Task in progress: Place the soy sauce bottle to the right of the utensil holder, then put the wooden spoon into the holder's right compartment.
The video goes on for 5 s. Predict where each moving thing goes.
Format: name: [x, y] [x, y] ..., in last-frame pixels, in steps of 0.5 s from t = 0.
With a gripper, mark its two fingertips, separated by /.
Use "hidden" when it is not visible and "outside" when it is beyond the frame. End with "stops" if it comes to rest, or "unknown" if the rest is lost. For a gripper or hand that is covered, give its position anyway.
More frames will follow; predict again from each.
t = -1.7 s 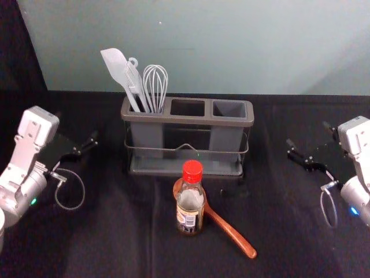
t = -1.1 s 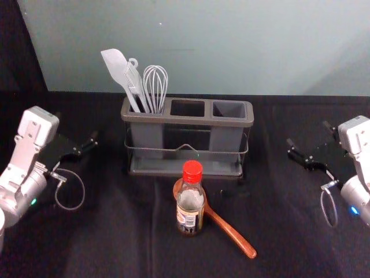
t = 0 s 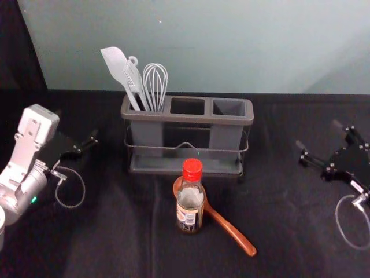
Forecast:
soy sauce bottle with red cap: [190, 200] [190, 200] [190, 200] [190, 200] [190, 200] [190, 200] [190, 200] [195, 181] [199, 162] [211, 128] [229, 88]
robot's right gripper: [296, 148]/[330, 128] [256, 192]/[277, 160] [212, 205]/[227, 168] [185, 201]/[200, 164] [175, 188]/[191, 154] [174, 185]/[190, 153] [176, 179]/[186, 159] [179, 175]/[185, 162] [185, 149]/[191, 134] [202, 102]/[208, 86] [223, 55]/[231, 40]

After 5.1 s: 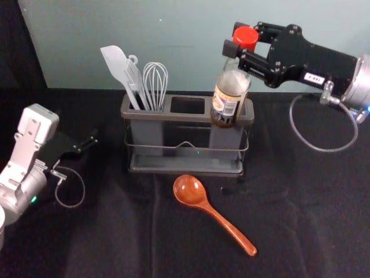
soy sauce bottle with red cap: [233, 81] [265, 80] [276, 99] [287, 117] [278, 134] [272, 142] stops
robot's right gripper: [226, 49]/[235, 35] [260, 49]/[269, 35] [298, 63]/[308, 51] [292, 89]/[301, 78] [273, 110]/[282, 100] [268, 118]/[277, 108] [266, 120]/[275, 110] [264, 121]/[273, 111] [263, 122]/[275, 109] [258, 128]/[280, 105] [258, 128]/[281, 105]

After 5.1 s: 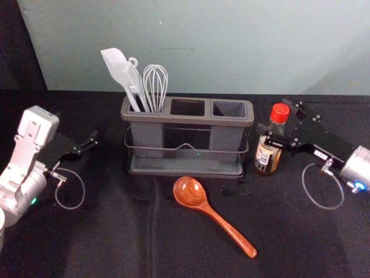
wooden spoon: [209, 210] [209, 210] [209, 210] [209, 210] [209, 210] [209, 210] [209, 210] [209, 210] [209, 210] [209, 209] [209, 201]
robot's right gripper: [258, 128]/[281, 104] [267, 109]/[293, 81] [232, 132]/[252, 96] [179, 186]/[199, 156] [179, 207]/[200, 181] [182, 210]/[203, 183] [180, 207]/[200, 181] [175, 206]/[196, 180] [175, 206]/[195, 180] [176, 205]/[193, 182] [176, 204]/[193, 181]

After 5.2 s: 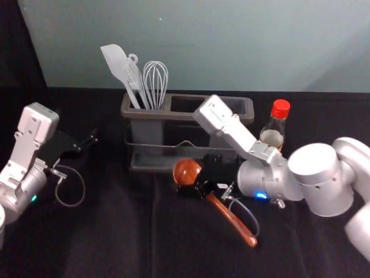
wooden spoon: [209, 196] [211, 149] [223, 84] [224, 42] [216, 36] [212, 46] [216, 64] [223, 77] [229, 92] [231, 106] [230, 110]
robot's right gripper: [175, 191]/[192, 167] [171, 141]/[193, 112] [190, 58]/[221, 29] [196, 14]/outside [182, 15]/outside [180, 26]/[206, 3] [187, 50]/[210, 27] [200, 62]/[223, 38] [215, 81]/[238, 56] [218, 94]/[241, 71] [216, 98]/[240, 75]

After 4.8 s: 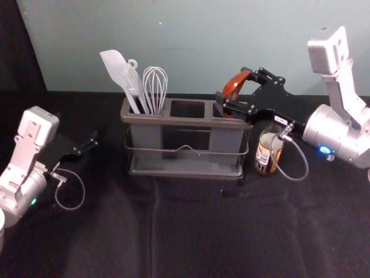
wooden spoon: [231, 109] [229, 111] [231, 112] [233, 113] [235, 115] [238, 118] stops
robot's right gripper: [218, 97]/[241, 74] [214, 99]/[238, 76] [215, 97]/[238, 75] [213, 99]/[239, 74] [213, 100]/[241, 74] [225, 87]/[258, 59] [259, 101]/[303, 80] [286, 137]/[333, 121] [285, 170]/[326, 158] [280, 176]/[319, 165] [280, 176]/[319, 165]

